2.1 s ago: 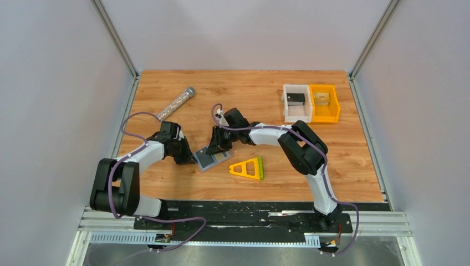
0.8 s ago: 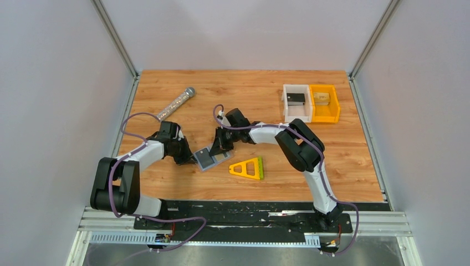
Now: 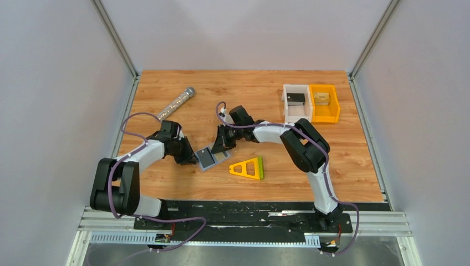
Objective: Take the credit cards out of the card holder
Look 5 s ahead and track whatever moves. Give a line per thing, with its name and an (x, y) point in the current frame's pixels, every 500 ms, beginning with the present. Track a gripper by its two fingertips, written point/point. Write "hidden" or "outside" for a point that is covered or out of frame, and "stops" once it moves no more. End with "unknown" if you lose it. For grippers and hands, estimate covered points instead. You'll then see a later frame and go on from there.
robot's left gripper: (196, 163)/(199, 160) (199, 152)/(203, 150) (203, 158)/(203, 158) stops

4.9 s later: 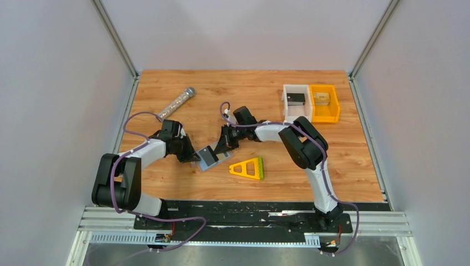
black credit card: (209, 155) (209, 155) (209, 155) (209, 155) (216, 150) (224, 144) (226, 148) (225, 153) (223, 158) stops
robot's left gripper: (200, 159)/(200, 159) (200, 159)/(200, 159) (201, 159)/(201, 159) (201, 159)/(201, 159) (201, 159)/(201, 159) (194, 156)/(204, 151) (204, 147)/(214, 143) (215, 147)/(220, 145) (219, 147)/(220, 147) (221, 147)/(222, 146) (223, 148)/(223, 148)
robot's right gripper: (215, 152)/(215, 152) (216, 151)/(217, 151) (212, 151)/(215, 151) (213, 153)/(213, 153) (220, 147)/(220, 147) (229, 139)/(229, 139) (230, 146)/(230, 146) (226, 151)/(226, 151) (227, 153)/(227, 153) (227, 154)/(227, 154) (231, 144)/(236, 144)

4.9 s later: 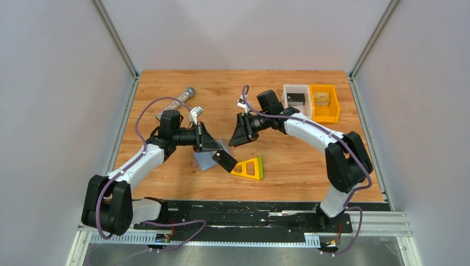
black credit card: (225, 160) (229, 145) (229, 138) (228, 138) (243, 126) (284, 100) (301, 94) (301, 95) (298, 96) stops
robot's left gripper: (223, 148)/(223, 148) (223, 135)/(223, 135) (222, 128)/(222, 128) (218, 130)/(218, 130) (214, 141)/(219, 132) (210, 143)/(222, 137) (208, 144)/(221, 142) stops
robot's right gripper: (230, 145)/(233, 145) (235, 143)/(239, 145) (232, 141)/(234, 142) (234, 141)/(234, 142) (242, 133)/(242, 133) (288, 98)/(288, 98) (307, 95)/(307, 95) (305, 96)/(305, 96) (302, 95)/(302, 95) stops

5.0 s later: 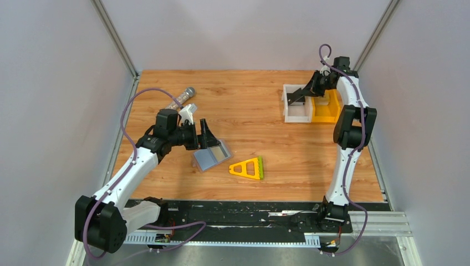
robot's left gripper: (207, 145)/(221, 143) (207, 145)/(221, 143) (208, 145)/(221, 143) (207, 145)/(221, 143) (196, 153)/(213, 149) (195, 157)/(207, 152) (199, 161)/(203, 159) (200, 163)/(203, 162) (201, 163)/(204, 161) (201, 162)/(204, 161) (198, 158)/(203, 156)
robot's right gripper: (301, 93)/(301, 93) (301, 89)/(301, 89) (301, 90)/(301, 90) (301, 91)/(302, 92) (307, 80)/(309, 82) (284, 97)/(288, 100) (237, 130)/(245, 130) (225, 143)/(232, 143) (223, 149)/(229, 149) (221, 149)/(226, 150) (219, 148)/(224, 148)

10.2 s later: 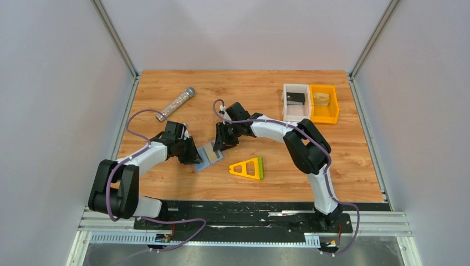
robot's left gripper: (199, 162)/(203, 160) (199, 162)/(203, 160) (199, 162)/(203, 160) (199, 162)/(203, 160) (199, 162)/(203, 160) (199, 162)/(202, 161) (196, 162)/(201, 160) (195, 158)/(202, 154) (194, 156)/(203, 151) (191, 156)/(201, 152) (191, 154)/(199, 151)
robot's right gripper: (214, 150)/(218, 150) (211, 151)/(214, 151) (209, 149)/(211, 149) (209, 150)/(210, 150) stops

